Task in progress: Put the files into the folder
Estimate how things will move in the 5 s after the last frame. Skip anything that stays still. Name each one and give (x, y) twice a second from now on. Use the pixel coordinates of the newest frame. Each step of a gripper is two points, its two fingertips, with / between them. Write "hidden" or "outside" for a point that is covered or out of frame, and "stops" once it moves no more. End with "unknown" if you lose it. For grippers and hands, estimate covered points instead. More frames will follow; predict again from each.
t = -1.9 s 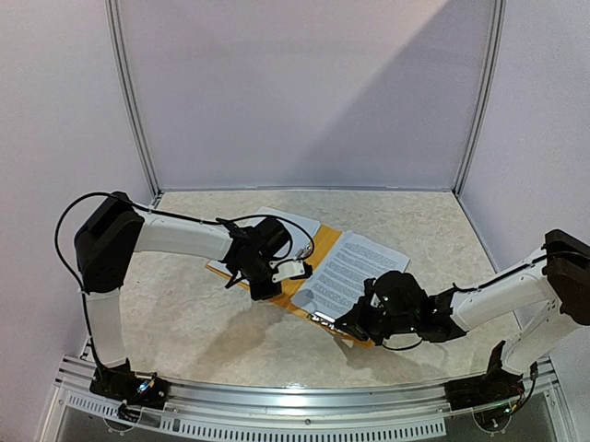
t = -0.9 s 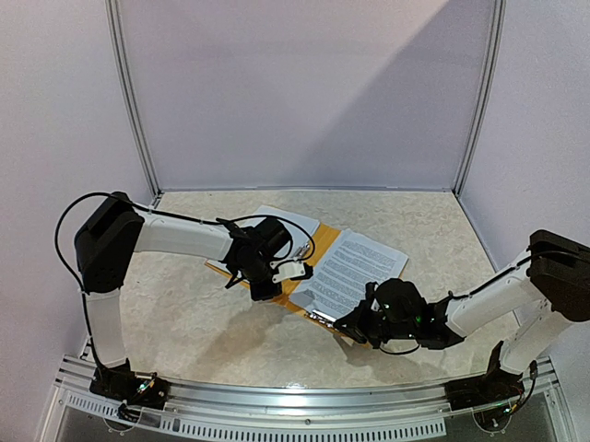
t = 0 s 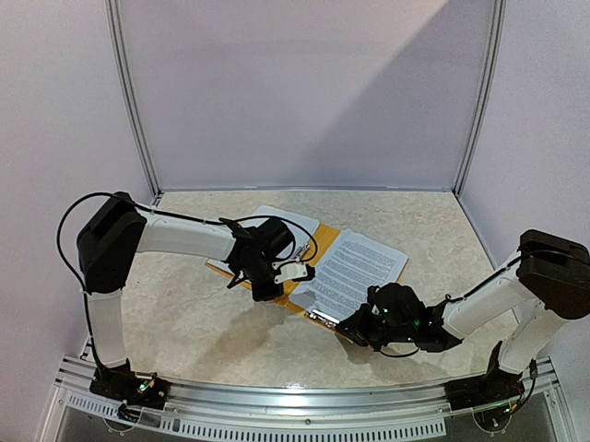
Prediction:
robot's right gripper: (340, 330)/(341, 330) (341, 330)/(342, 332) (337, 330)/(338, 331) (333, 329)/(335, 330) (330, 329)/(333, 330) (335, 333)/(337, 334) (335, 332)/(337, 333) (338, 319)/(344, 321) (319, 299)/(333, 304) (319, 306)/(331, 311) (322, 307)/(333, 311)

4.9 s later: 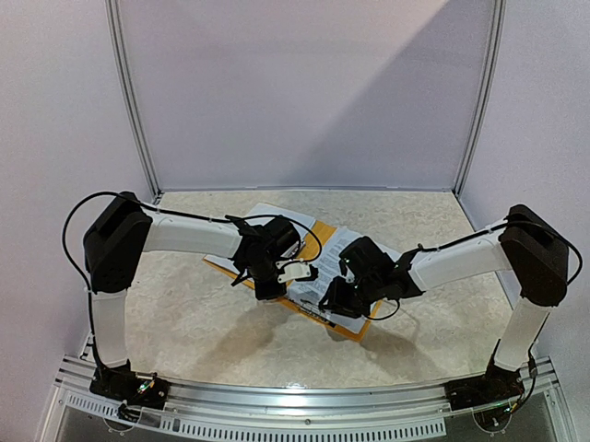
robot's right gripper: (321, 306)/(332, 311) (328, 311)/(339, 315) (320, 301)/(332, 305) (318, 310)/(331, 314) (328, 314)/(341, 319) (323, 309)/(336, 313) (379, 287)/(390, 290) (400, 310)/(402, 310) (382, 301)/(383, 301) stops

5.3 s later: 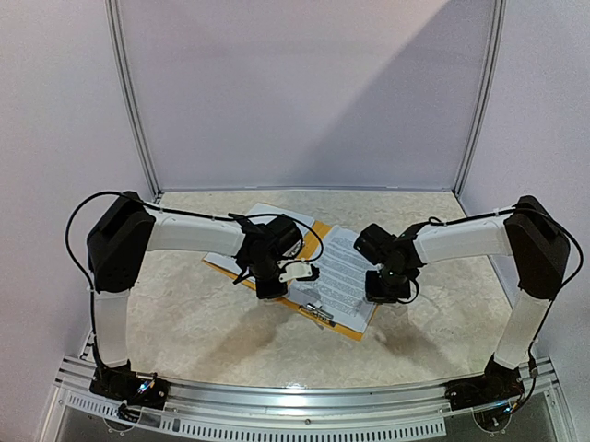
robot's right gripper: (377, 301)/(378, 301) (377, 301)/(379, 301) (342, 290)/(352, 290) (323, 306)/(334, 311) (319, 304)/(323, 306) (323, 310)/(324, 310) (327, 314)/(327, 314) (330, 317)/(330, 317) (335, 320)/(335, 320) (337, 321)/(337, 321) (338, 324)/(338, 324)

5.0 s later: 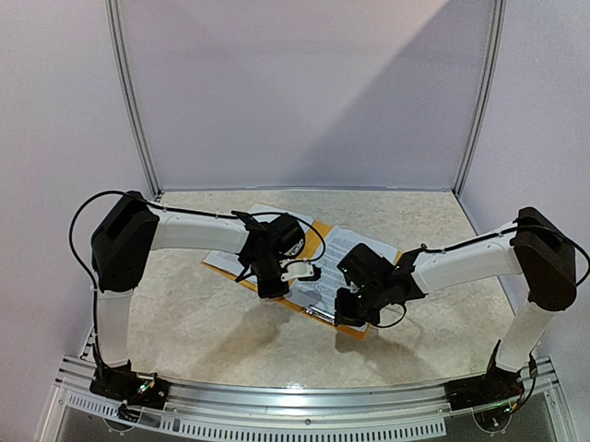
partly printed paper stack: (260, 242) (260, 242) (260, 242) (260, 242) (260, 242) (260, 242) (260, 242) (260, 242) (260, 242) (259, 235) (263, 224)
robot's left gripper: (281, 293)/(282, 297) (281, 293)/(282, 297) (281, 293)/(282, 297) (281, 293)/(282, 297) (281, 293)/(282, 297) (281, 293)/(282, 297) (281, 293)/(282, 297) (280, 284)/(281, 293) (199, 232)/(218, 232) (203, 254)/(222, 250) (225, 253)/(237, 238)
robot's right gripper: (338, 323)/(338, 323) (338, 324)/(338, 324) (338, 323)/(338, 323) (338, 322)/(338, 322) (338, 321)/(338, 321) (338, 321)/(339, 321) (336, 317)/(340, 318) (365, 283)/(384, 287) (393, 278)/(411, 288) (373, 272)/(386, 287) (369, 266)/(380, 282)

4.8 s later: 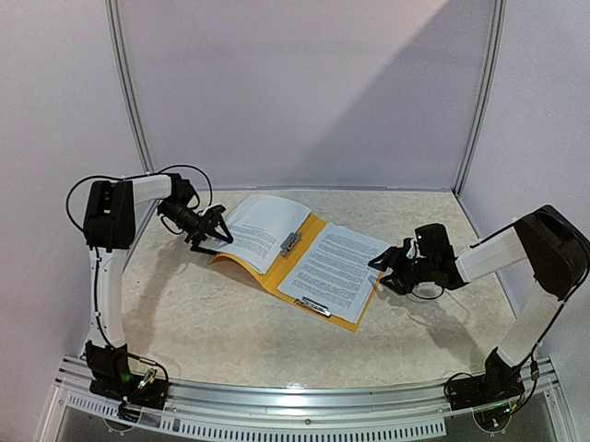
orange folder with metal clips: (303, 262) (306, 251) (323, 254) (338, 269) (338, 274) (335, 275) (331, 276) (327, 277) (370, 265) stops
partly printed paper stack: (258, 230) (274, 213) (307, 215) (342, 259) hidden hidden hidden hidden hidden hidden hidden
robot's left gripper: (218, 253)/(233, 241) (239, 231)/(250, 218) (288, 241)/(296, 241) (311, 267)/(315, 290) (299, 270)/(296, 298) (256, 311)/(253, 334) (261, 295)/(261, 317) (257, 258)/(262, 279) (291, 224)/(297, 247) (294, 245)/(293, 270) (310, 254)/(310, 279)
robot's right gripper: (369, 266)/(380, 282) (369, 266)/(379, 282) (366, 270)/(377, 286) (373, 276)/(386, 291) (407, 264)/(425, 278) (399, 217)/(411, 219) (390, 244)/(395, 243) (389, 281)/(393, 281) (322, 340)/(327, 339) (422, 218)/(429, 219) (421, 256)/(426, 256)

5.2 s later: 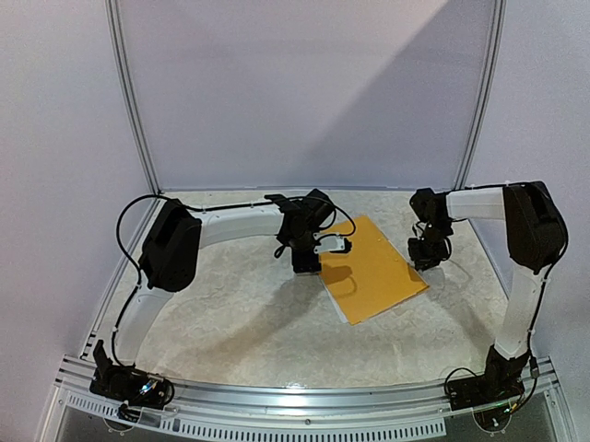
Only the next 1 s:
orange folder with metal clips: (369, 270) (354, 270) (354, 270)
robot's left gripper: (311, 246)/(312, 271) (300, 239)/(303, 263) (218, 185)/(239, 208)
robot's right gripper: (416, 270)/(421, 270) (405, 282)/(411, 282) (452, 214)/(483, 224)

